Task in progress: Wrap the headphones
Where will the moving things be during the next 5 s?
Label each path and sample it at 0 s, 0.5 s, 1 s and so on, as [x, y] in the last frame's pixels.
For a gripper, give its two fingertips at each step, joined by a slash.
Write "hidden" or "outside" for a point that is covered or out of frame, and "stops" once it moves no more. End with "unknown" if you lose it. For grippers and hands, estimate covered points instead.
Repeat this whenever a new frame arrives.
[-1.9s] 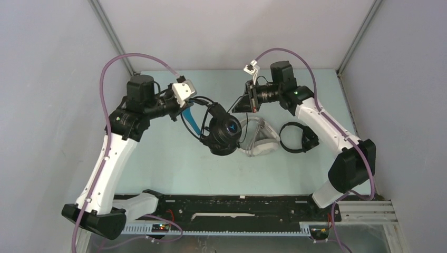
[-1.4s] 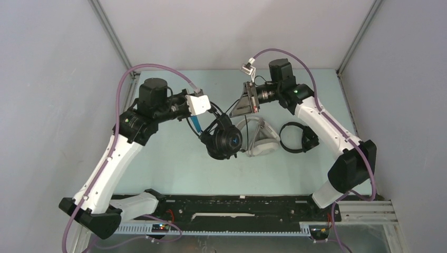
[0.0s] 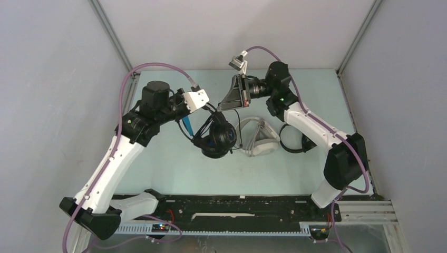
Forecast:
black and blue headphones: [211, 133] [212, 127] [211, 119] [209, 109] [208, 102] [208, 101] [205, 100] [205, 99] [203, 96] [202, 93] [201, 90]
robot's left gripper: [191, 103]/[191, 103] [187, 105]/[187, 105] [184, 104]/[184, 104] [182, 101]/[182, 101] [182, 98]/[182, 98] [184, 97]/[184, 97] [180, 96]/[180, 96] [181, 98]/[181, 98] [177, 96]/[177, 96] [173, 91]/[173, 91] [176, 87]/[176, 87]
robot's right gripper: [216, 109]/[216, 109] [209, 112]/[209, 112] [200, 114]/[200, 113] [197, 115]/[197, 115] [197, 110]/[197, 110] [189, 106]/[189, 106] [186, 111]/[186, 111] [194, 110]/[195, 109] [192, 108]/[193, 107] [191, 110]/[194, 106] [191, 104]/[195, 99]

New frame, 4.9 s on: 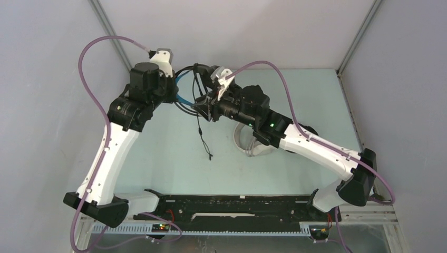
black and blue headphones: [201, 91] [199, 87] [196, 85] [196, 85] [196, 86] [198, 85] [197, 83] [194, 79] [194, 78] [200, 89] [208, 120]
robot's left gripper: [176, 88]/[176, 88] [173, 84]/[173, 84] [161, 85]/[161, 85] [160, 86]/[160, 86] [162, 88]/[162, 88] [163, 86]/[163, 86] [163, 87]/[163, 87] [160, 83]/[160, 83] [161, 83]/[161, 83] [173, 84]/[173, 84] [190, 99]/[190, 99]
robot's right gripper: [192, 105]/[196, 100] [189, 96]/[195, 91] [191, 105]/[200, 97] [205, 136]/[211, 121] [198, 151]/[205, 136] [198, 151]/[205, 138] [201, 144]/[201, 144] [211, 132]/[211, 132] [221, 120]/[221, 120] [224, 119]/[224, 119] [235, 115]/[235, 115]

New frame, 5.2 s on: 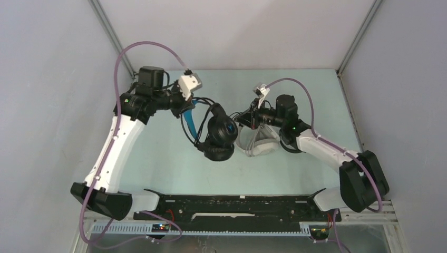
black and blue headphones: [212, 131] [204, 148] [198, 150] [195, 148] [192, 148] [194, 146] [198, 143] [190, 146] [186, 148] stops
robot's left gripper: [195, 106]/[195, 106] [194, 121]/[194, 121] [194, 121]/[194, 122] [197, 116]/[198, 129] [200, 110]/[202, 130] [191, 100]/[201, 118] [185, 102]/[203, 108] [159, 116]/[175, 106] [191, 128]/[200, 126] [197, 143]/[203, 141] [192, 143]/[207, 139]
robot's right gripper: [235, 118]/[235, 118] [228, 136]/[228, 136] [218, 147]/[218, 147] [211, 142]/[211, 142] [209, 142]/[209, 142] [213, 142]/[213, 142] [218, 141]/[218, 141] [208, 152]/[208, 152] [205, 162]/[205, 162] [214, 150]/[216, 149] [216, 147]/[224, 144]

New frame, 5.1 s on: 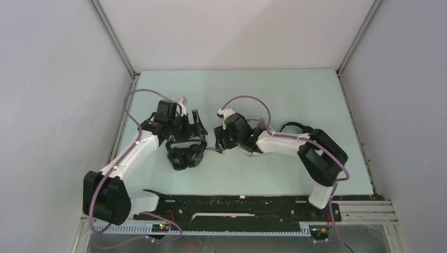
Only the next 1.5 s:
robot's left gripper: [190, 137]/[207, 134] [175, 105]/[194, 108] [164, 112]/[184, 115] [163, 115]/[183, 117]
robot's right gripper: [216, 145]/[226, 141] [235, 124]/[254, 117] [283, 126]/[304, 125] [292, 127]/[313, 127]

